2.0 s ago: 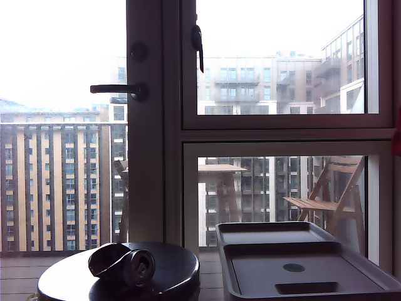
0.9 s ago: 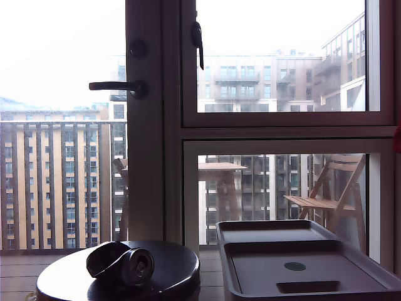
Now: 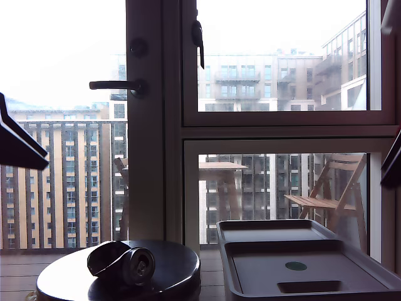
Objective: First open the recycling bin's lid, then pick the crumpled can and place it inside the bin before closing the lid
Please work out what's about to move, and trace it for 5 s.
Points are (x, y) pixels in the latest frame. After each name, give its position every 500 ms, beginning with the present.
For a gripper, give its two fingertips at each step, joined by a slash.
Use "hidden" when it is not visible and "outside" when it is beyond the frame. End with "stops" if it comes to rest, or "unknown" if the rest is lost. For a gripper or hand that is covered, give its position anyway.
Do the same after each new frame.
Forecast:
grey bin lid: (301, 269) (301, 269) (301, 269) (301, 269) (301, 269) (301, 269) (301, 265) (301, 234) (300, 207) (299, 199) (298, 198)
left gripper: (47, 165)/(46, 154) (51, 218)/(56, 192) (59, 210)/(62, 183) (61, 207)/(64, 181) (62, 206)/(64, 180) (63, 204)/(65, 178) (63, 204)/(65, 178) (64, 203)/(66, 177) (63, 210)/(66, 183) (70, 240)/(77, 209) (88, 258)/(97, 228)
right gripper: (384, 186)/(383, 171) (372, 263)/(353, 235) (335, 281)/(321, 255) (320, 297)/(309, 276) (318, 299)/(309, 282) (316, 300)/(309, 288) (315, 295)/(311, 286) (308, 245)/(305, 237) (301, 201)/(299, 194) (298, 189)/(296, 181) (296, 187)/(294, 180)

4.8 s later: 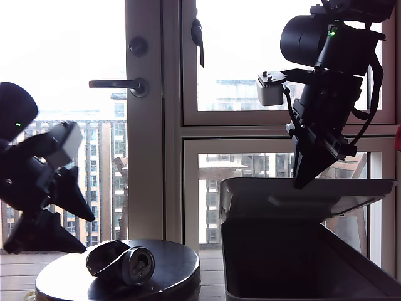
crumpled dark can: (121, 263) (121, 263) (121, 264) (121, 264) (126, 259) (133, 251) (151, 237) (195, 236) (256, 210) (271, 205) (267, 218)
grey bin lid: (299, 199) (296, 198) (296, 198) (296, 198) (296, 197) (294, 194) (291, 185) (289, 177) stops
left gripper: (85, 250)/(93, 219) (91, 270)/(103, 240) (101, 281)/(109, 252) (111, 284)/(113, 263) (119, 269)/(116, 259) (123, 257)/(122, 250) (139, 242)/(138, 236) (182, 241)/(180, 234) (240, 215)/(239, 208) (261, 213)/(260, 207) (261, 227)/(259, 220)
right gripper: (298, 188)/(295, 181) (294, 186)/(292, 179) (294, 186)/(292, 178) (294, 186)/(291, 178) (293, 185)/(290, 177) (290, 180)/(287, 173) (286, 161)/(283, 154) (283, 145)/(281, 139) stops

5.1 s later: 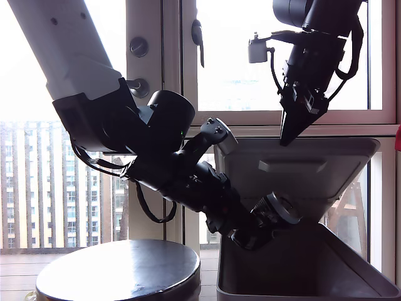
grey bin lid: (289, 177) (289, 177) (289, 177) (291, 194) (293, 212) (295, 234) (296, 262) (297, 269) (297, 271) stops
left gripper: (260, 229)/(259, 223) (253, 236)/(253, 228) (207, 226)/(209, 222) (174, 188)/(176, 185) (141, 150)/(144, 147) (119, 128)/(121, 125) (112, 129)/(115, 125) (114, 128)/(116, 125) (117, 128)/(119, 125) (86, 127)/(89, 124) (49, 123)/(51, 119)
right gripper: (283, 145)/(281, 139) (283, 145)/(281, 139) (283, 145)/(281, 139) (282, 175)/(279, 168) (280, 204)/(278, 198) (281, 239)/(278, 232) (285, 282)/(281, 273) (292, 284)/(289, 276) (275, 238)/(272, 233) (279, 149)/(277, 144) (317, 105)/(316, 101)

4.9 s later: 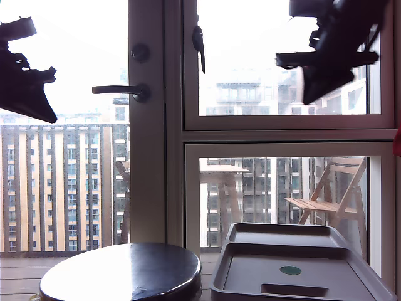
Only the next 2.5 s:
left gripper: (54, 122)/(56, 119) (28, 124)/(31, 120) (7, 134)/(10, 129) outside outside outside
right gripper: (306, 105)/(305, 100) (364, 107)/(362, 103) outside outside outside outside

